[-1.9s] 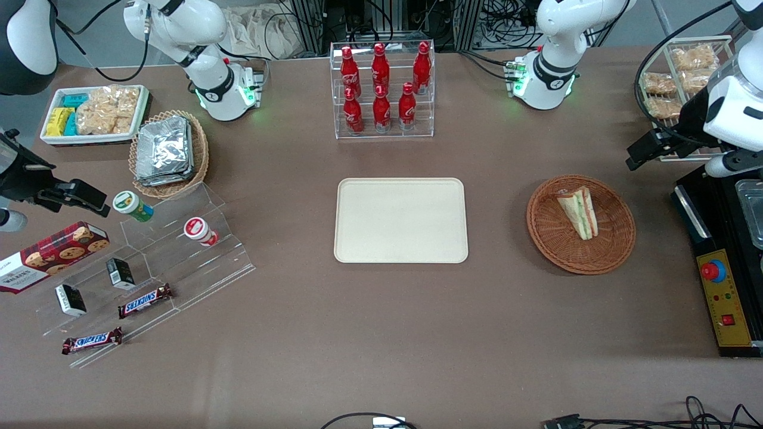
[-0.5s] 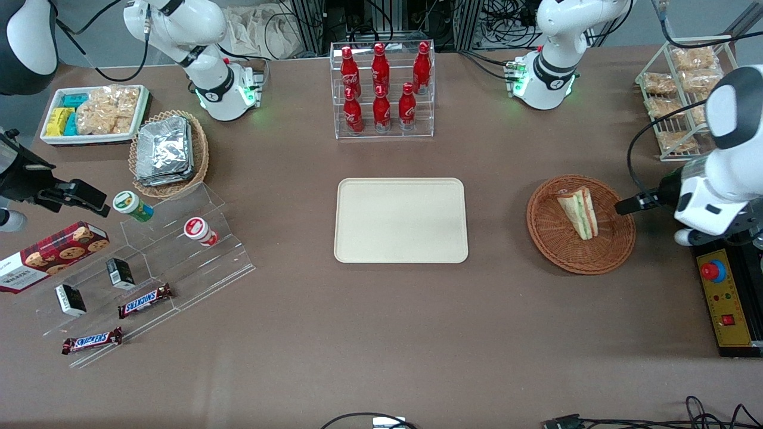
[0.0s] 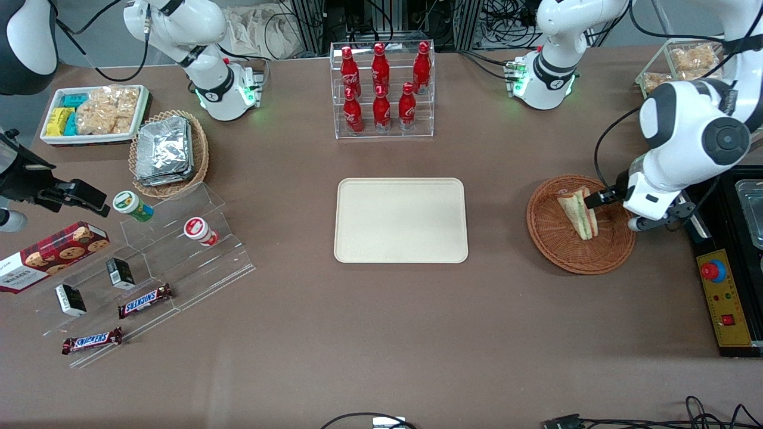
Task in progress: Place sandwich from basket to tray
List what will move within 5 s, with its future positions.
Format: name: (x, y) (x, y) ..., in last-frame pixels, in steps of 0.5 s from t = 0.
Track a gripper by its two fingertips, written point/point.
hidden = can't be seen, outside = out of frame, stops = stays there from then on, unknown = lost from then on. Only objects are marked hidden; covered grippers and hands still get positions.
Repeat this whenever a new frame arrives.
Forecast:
wrapped triangular sandwich: (579, 211) (579, 211) (579, 211) (579, 211) (579, 211) (593, 208) (615, 201) (590, 200) (473, 212) (458, 215) (456, 217)
gripper: (589, 205)/(622, 194) (573, 209)/(603, 199) (567, 211)/(595, 201) (569, 213)/(589, 205) (576, 211)/(581, 209) (583, 208)/(588, 206) (629, 195)/(635, 193) (587, 198)/(593, 195) (464, 207)/(470, 204) (442, 209)/(447, 207) (447, 210)/(452, 209)

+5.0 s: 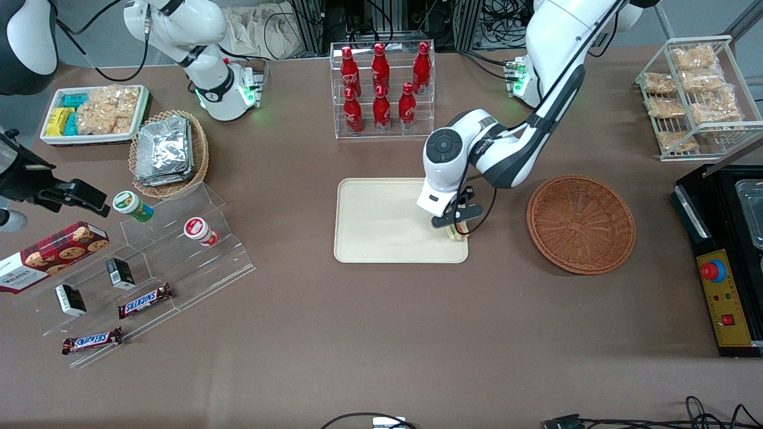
gripper: (447, 210)/(452, 209) (448, 212)/(453, 212) (448, 215)/(453, 214) (445, 214)/(450, 213) (435, 213)/(461, 211) (443, 214)/(476, 210) (502, 208)/(542, 200) (587, 227)/(627, 211) (650, 229)/(686, 207) (674, 202)/(711, 184) (608, 193)/(649, 179)

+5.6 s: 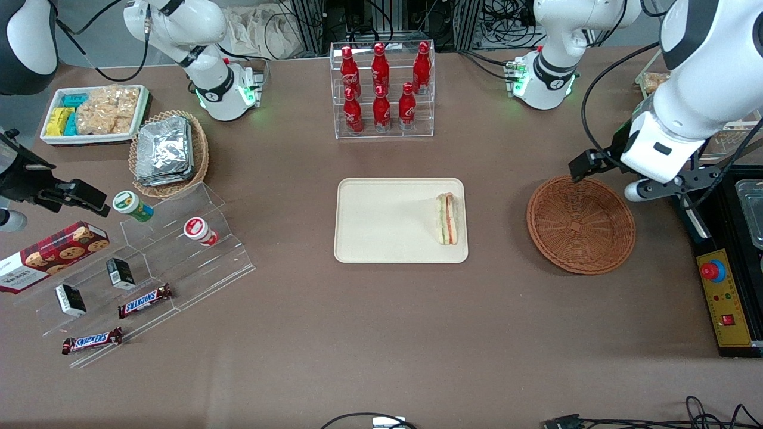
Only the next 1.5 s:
gripper: (575, 179)/(619, 169) (604, 167)/(651, 164) (638, 164)/(688, 162) (646, 158)/(696, 156)

